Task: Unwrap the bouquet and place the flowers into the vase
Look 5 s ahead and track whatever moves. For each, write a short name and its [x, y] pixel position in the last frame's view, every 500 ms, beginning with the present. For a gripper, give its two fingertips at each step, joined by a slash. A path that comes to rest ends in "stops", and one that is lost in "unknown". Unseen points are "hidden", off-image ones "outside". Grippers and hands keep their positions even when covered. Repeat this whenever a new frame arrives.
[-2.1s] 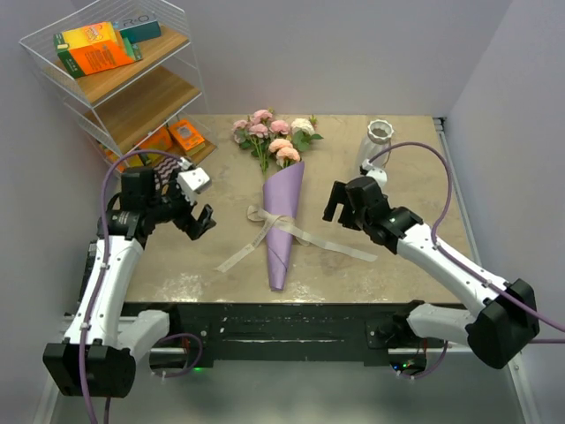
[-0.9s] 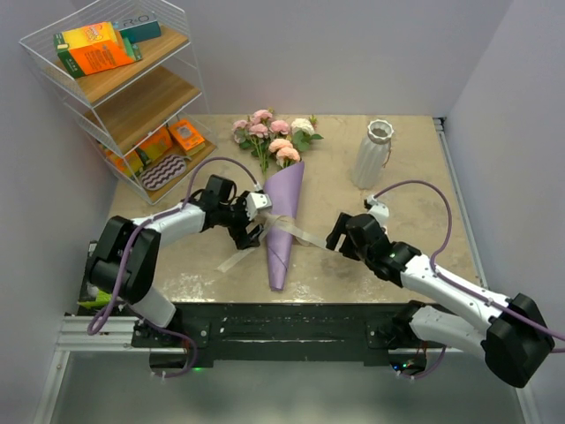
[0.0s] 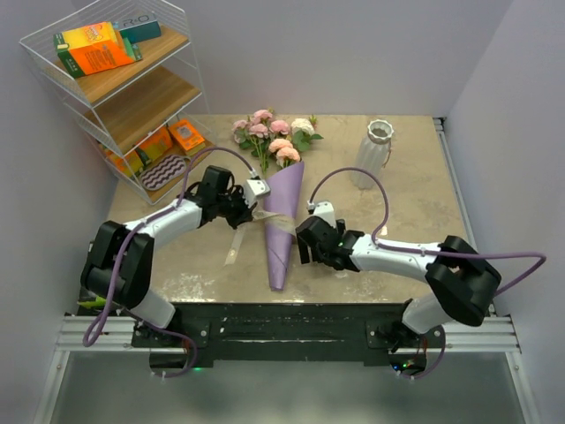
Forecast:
cream ribbon: [284, 230] [281, 227] [281, 225] [276, 216] [280, 225] [276, 226] stops
robot's left gripper: [252, 219]/[252, 219] [229, 207]/[229, 207] [229, 209]/[229, 209] [226, 204]/[226, 204] [179, 182]/[179, 182] [129, 187]/[156, 199] [229, 182]/[236, 208] [265, 171]/[269, 190] [270, 175]/[274, 190] [277, 179]/[278, 180] [280, 174]/[280, 174]
robot's right gripper: [308, 251]/[334, 246] [307, 249]/[334, 242] [296, 236]/[313, 230] [315, 223]/[315, 223] [380, 201]/[380, 201] [396, 199]/[429, 213] [394, 190]/[430, 201] [384, 194]/[418, 200] [377, 196]/[408, 199] [374, 193]/[401, 195] [374, 193]/[397, 194]

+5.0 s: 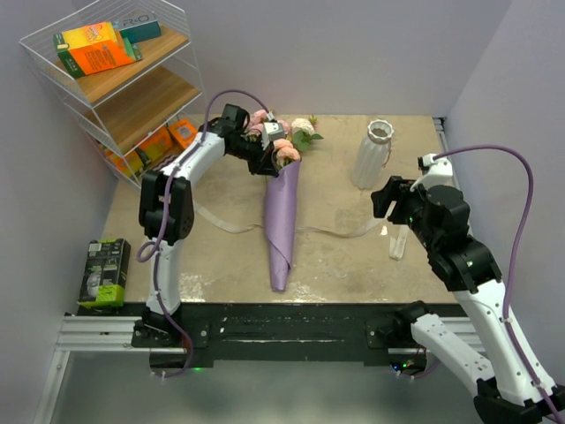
purple and pink wrapping paper: [281, 221] [290, 223] [292, 222] [293, 222] [291, 221] [280, 218] [292, 218] [292, 218] [292, 218] [292, 217] [299, 220]
robot's left gripper: [280, 175]/[280, 175] [291, 165]/[293, 173] [282, 157]/[290, 170] [284, 173]/[285, 174] [290, 161]/[290, 161] [286, 152]/[287, 154] [268, 147]/[281, 167] [251, 181]/[258, 196] [257, 191]/[259, 199] [263, 188]/[263, 188] [303, 177]/[302, 194]
robot's right gripper: [373, 193]/[398, 194] [371, 194]/[401, 196] [370, 198]/[399, 199] [370, 199]/[397, 200] [370, 199]/[396, 200] [370, 199]/[396, 200] [370, 200]/[397, 201] [370, 201]/[396, 201] stops

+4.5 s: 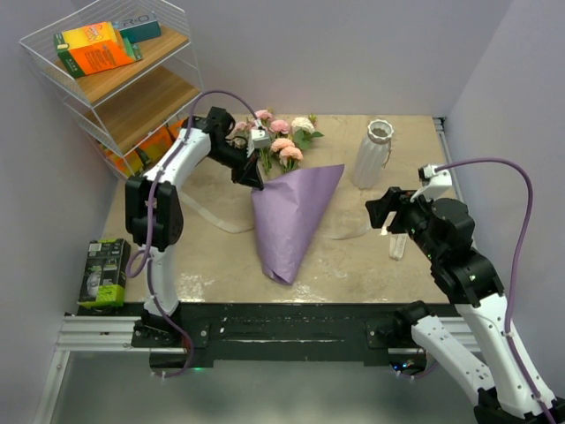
purple and pink wrapping paper: [292, 216] [300, 220] [307, 224] [310, 225] [313, 225] [315, 226] [315, 226] [315, 226] [315, 225] [318, 221] [336, 226]
robot's left gripper: [265, 188]/[265, 188] [305, 174]/[303, 194] [270, 161]/[281, 179] [258, 182]/[273, 200] [284, 182]/[297, 203] [317, 190]/[325, 213] [274, 196]/[283, 212] [279, 206]/[286, 218] [281, 211]/[281, 211] [289, 203]/[289, 203] [295, 196]/[295, 196]
robot's right gripper: [367, 202]/[392, 201] [365, 201]/[391, 200] [370, 198]/[398, 196] [370, 199]/[398, 197] [373, 200]/[401, 198] [380, 200]/[409, 199] [385, 199]/[414, 198] [384, 200]/[413, 199] [380, 201]/[408, 200] [380, 201]/[408, 200] [385, 197]/[412, 195]

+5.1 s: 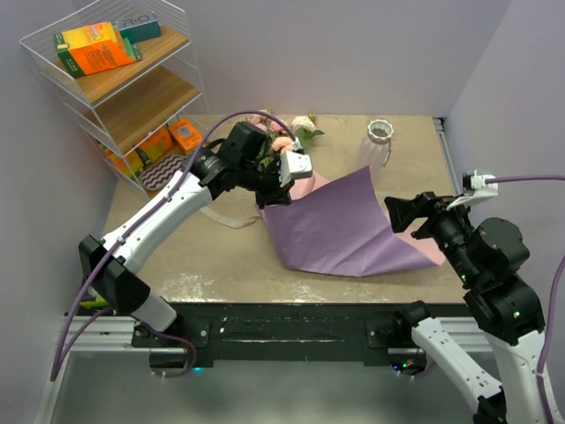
purple and pink wrapping paper: [340, 226] [342, 232] [327, 246] [315, 259] [314, 268] [313, 276] [312, 284] stops
robot's left gripper: [291, 202]/[291, 202] [288, 237]/[288, 237] [258, 288]/[258, 289] [243, 292]/[235, 309] [255, 246]/[248, 272] [230, 201]/[240, 214] [205, 201]/[218, 209] [197, 208]/[211, 216] [190, 206]/[205, 214] [188, 208]/[203, 216] [185, 204]/[201, 213]
robot's right gripper: [387, 195]/[416, 194] [385, 189]/[414, 187] [377, 185]/[406, 184] [359, 200]/[385, 198] [364, 187]/[393, 186] [309, 174]/[328, 171] [265, 190]/[278, 186] [246, 176]/[259, 172] [256, 177]/[272, 172] [261, 182]/[275, 178] [266, 180]/[268, 179]

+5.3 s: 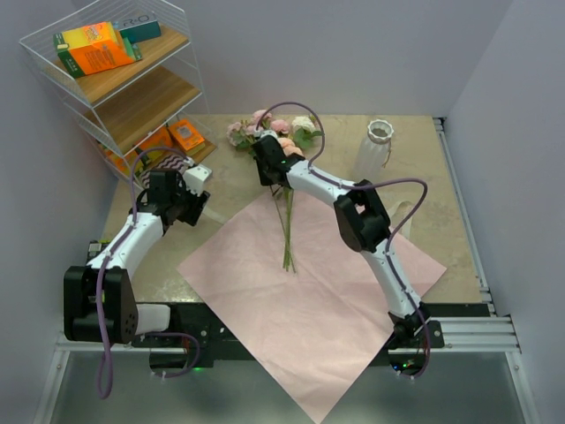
pink rose stem with bud: [260, 172] [269, 85] [387, 40] [398, 40] [408, 40] [417, 40] [410, 59] [403, 79] [399, 87] [400, 85] [367, 108]
robot's right gripper: [268, 178]/[269, 177] [276, 112]/[278, 112] [377, 37]/[379, 38] [426, 15]/[428, 16] [432, 15]/[434, 16] [424, 23]/[426, 23] [411, 49]/[419, 52] [399, 57]/[427, 64] [389, 59]/[434, 66] [415, 15]/[468, 17] [347, 86]/[386, 84]

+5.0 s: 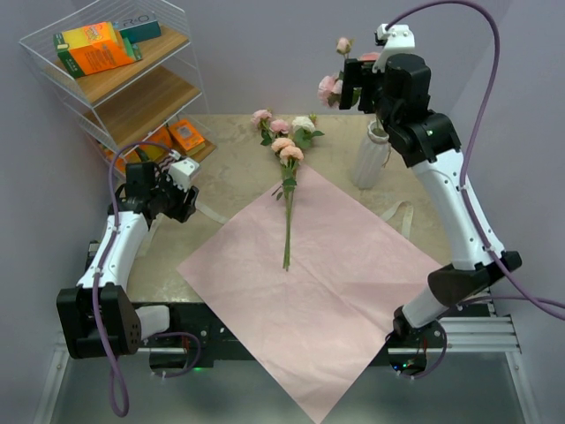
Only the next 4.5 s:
pink rose stem with bud: [364, 110] [375, 113] [381, 118] stops
peach rose stem: [287, 187] [287, 187] [287, 187] [287, 187] [287, 187] [287, 187] [286, 187] [276, 191] [262, 201] [255, 209]
robot's right gripper: [347, 86]/[386, 84] [378, 64]/[423, 65] [343, 63]/[389, 50] [228, 161]/[259, 138] [266, 194]/[278, 190] [280, 198]/[291, 196] [282, 191]/[289, 191] [278, 192]/[278, 192] [247, 217]/[261, 208] [248, 214]/[264, 209]

